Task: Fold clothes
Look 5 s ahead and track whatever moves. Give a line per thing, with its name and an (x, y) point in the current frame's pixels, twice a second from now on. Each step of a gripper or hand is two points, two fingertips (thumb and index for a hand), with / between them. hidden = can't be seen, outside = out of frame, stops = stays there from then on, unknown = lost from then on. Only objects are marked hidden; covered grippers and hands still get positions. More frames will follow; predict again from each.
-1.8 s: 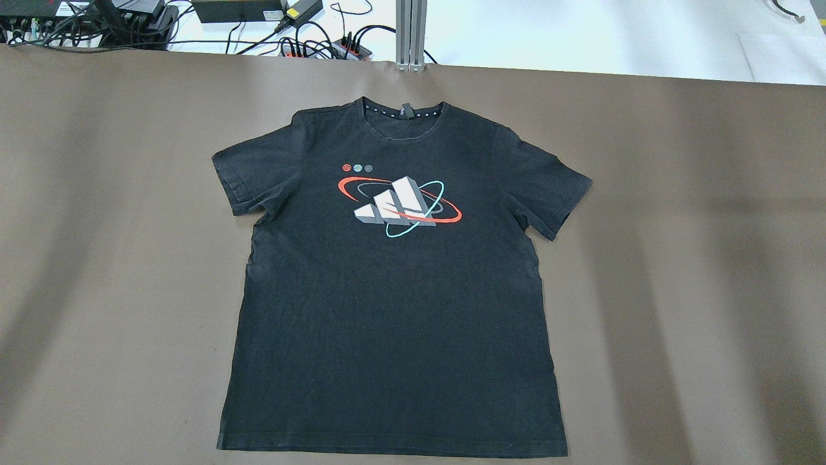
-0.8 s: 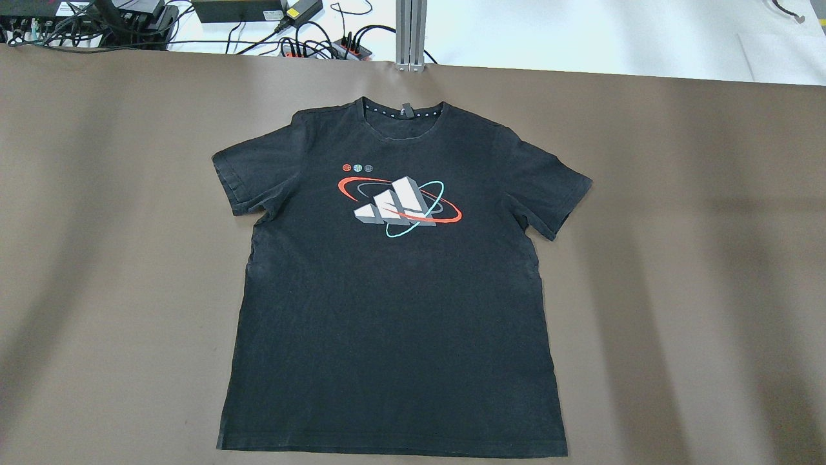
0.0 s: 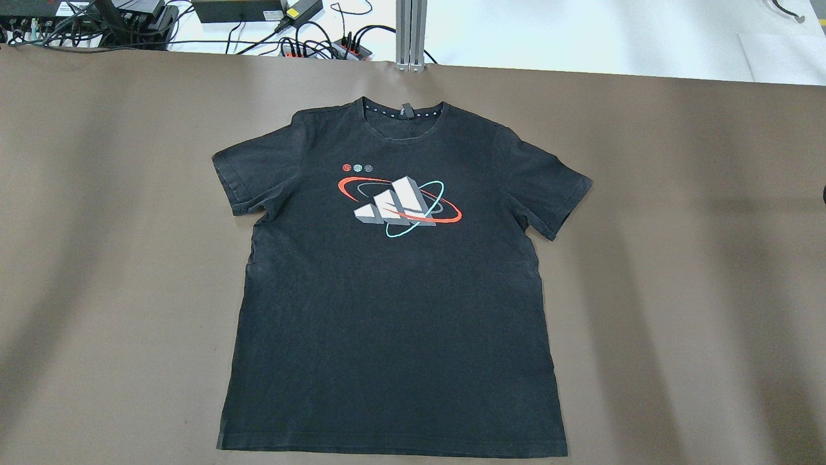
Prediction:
robot's left gripper: outside outside outside outside (25, 81)/(76, 92) (104, 94)/(147, 98) (150, 96)/(189, 95) (159, 96)/(198, 96) (162, 99)/(201, 98) stops
robot's right gripper: outside outside outside (818, 121)/outside (737, 127)/(785, 108) (652, 122)/(696, 108) (595, 135)/(636, 125) (584, 152)/(622, 145) (571, 170)/(608, 166) (565, 183)/(601, 179) (570, 189)/(599, 186)

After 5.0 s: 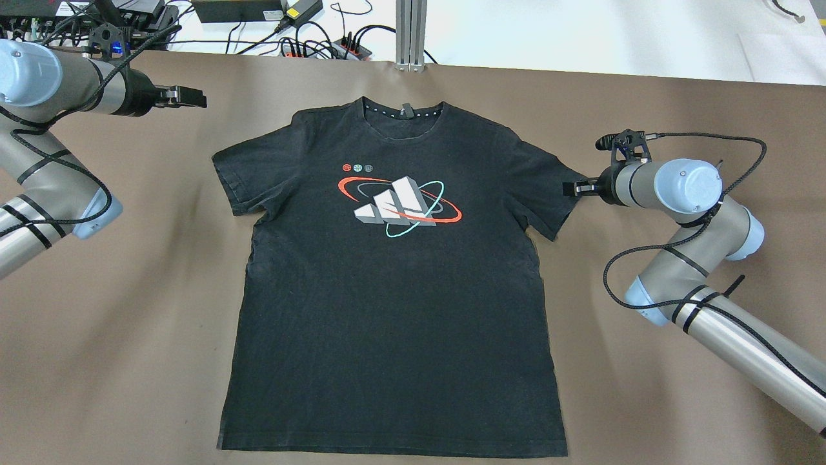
robot's left gripper: (167, 102)/(206, 102) (168, 101)/(207, 101) (168, 100)/(206, 100) (165, 103)/(204, 102) (164, 102)/(203, 102) (169, 101)/(209, 101) (174, 104)/(213, 104) (175, 105)/(215, 105) (177, 104)/(216, 104) (181, 106)/(221, 106) (183, 107)/(222, 107)
robot's right gripper: (569, 189)/(600, 186) (572, 182)/(574, 182) (553, 151)/(554, 151) (511, 133)/(512, 133) (482, 146)/(483, 146) (455, 161)/(458, 160) (442, 164)/(477, 160) (461, 147)/(502, 145) (488, 151)/(528, 153) (495, 166)/(531, 169) (494, 167)/(514, 169)

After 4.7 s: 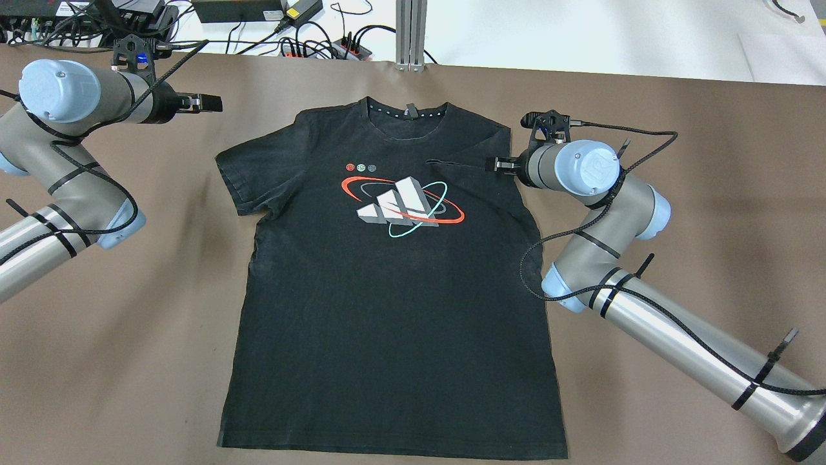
robot's left gripper: (182, 107)/(222, 107) (183, 107)/(222, 107) (183, 108)/(222, 108) (184, 107)/(223, 108) (184, 106)/(223, 107) (184, 105)/(223, 105) (191, 100)/(230, 100) (188, 112)/(226, 120) (207, 143)/(243, 153) (207, 152)/(241, 162) (225, 156)/(234, 158)
robot's right gripper: (493, 168)/(527, 171) (499, 166)/(501, 166) (492, 165)/(492, 165) (486, 169)/(487, 169) (479, 199)/(479, 199) (473, 209)/(486, 209) (471, 177)/(510, 176) (478, 165)/(517, 166) stops

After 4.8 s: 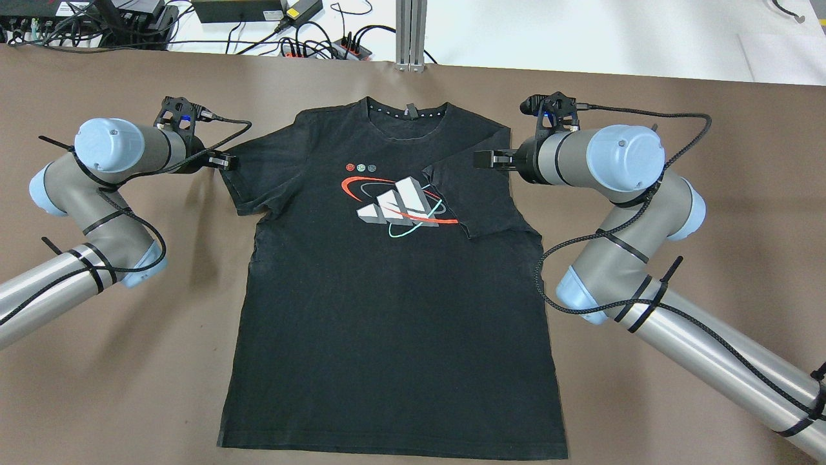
robot's left gripper: (214, 154)/(238, 161) (240, 151)/(241, 151) (262, 120)/(264, 120) (337, 119)/(339, 119) (349, 127)/(361, 126) (324, 104)/(366, 100) (294, 118)/(334, 105) (242, 166)/(281, 150) (294, 240)/(334, 228) (222, 306)/(260, 293) (194, 368)/(231, 358)
robot's right gripper: (477, 161)/(518, 163) (478, 161)/(518, 163) (478, 161)/(518, 163) (480, 162)/(520, 164) (483, 161)/(523, 162) (481, 158)/(522, 160) (477, 172)/(516, 176) (504, 205)/(547, 208) (523, 276)/(565, 282) (536, 343)/(576, 351) (542, 421)/(581, 425)

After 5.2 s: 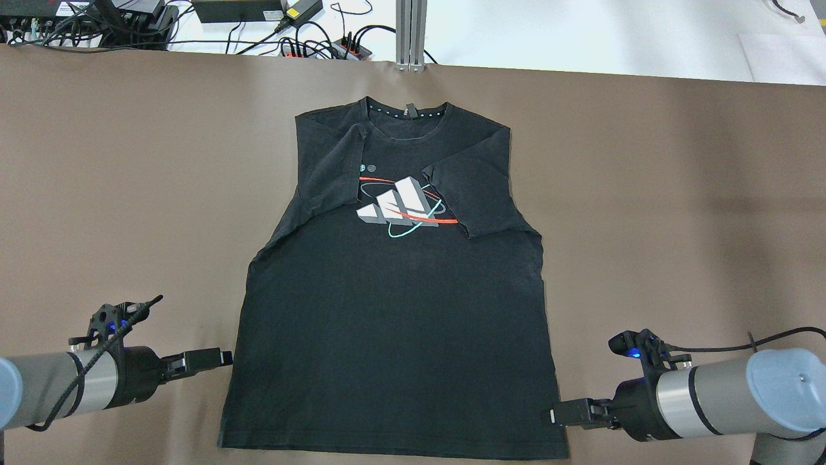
metal reacher grabber tool: (782, 5) (782, 5) (782, 5) (783, 8) (784, 13) (779, 21) (775, 29) (772, 33) stops
robot's left gripper: (196, 380)/(233, 370) (200, 384)/(238, 374) (201, 384)/(239, 374) (204, 384)/(242, 375) (212, 386)/(250, 377) (216, 400)/(254, 391) (217, 423)/(256, 418) (222, 424)/(255, 420) (240, 422)/(245, 421) (238, 404)/(240, 404) (246, 417)/(247, 418)
robot's right gripper: (538, 440)/(577, 442) (540, 447)/(575, 447) (529, 458)/(558, 457) (537, 454)/(538, 453) (538, 446)/(538, 446) (541, 437)/(541, 437) (538, 435)/(539, 435) (531, 432)/(531, 432) (528, 427)/(528, 427) (535, 408)/(536, 408) (525, 425)/(525, 425)

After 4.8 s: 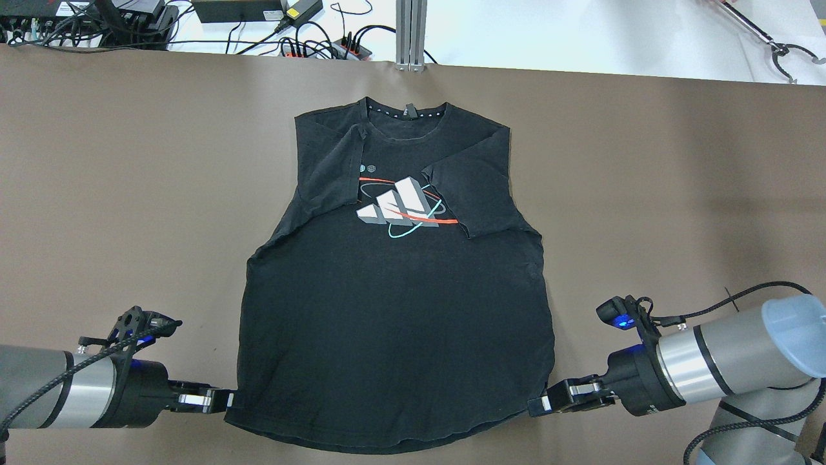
black T-shirt: (398, 283) (399, 313) (398, 331) (393, 299) (387, 268) (386, 259) (399, 246) (399, 241) (401, 225) stops
metal reacher grabber tool: (768, 39) (767, 36) (717, 41) (707, 45) (697, 50) stops
human hand: (731, 1)/(718, 3) outside outside outside (676, 3)/(665, 6) (676, 3)/(665, 6) outside outside outside outside outside
robot's left gripper: (245, 403)/(246, 404) (241, 450)/(242, 450) (233, 434)/(234, 434) (209, 342)/(210, 342) (188, 262)/(190, 262) (242, 201)/(243, 200) (254, 183)/(255, 183) (251, 168)/(252, 167) (247, 157)/(249, 156) (254, 149)/(255, 148) (254, 142)/(259, 140)
robot's right gripper: (525, 414)/(525, 414) outside (566, 445)/(566, 445) (534, 345)/(535, 345) (524, 266)/(524, 266) (516, 202)/(516, 202) (523, 156)/(523, 156) (535, 146)/(536, 146) (541, 139)/(541, 139) (531, 126)/(532, 126) (519, 118)/(526, 121)

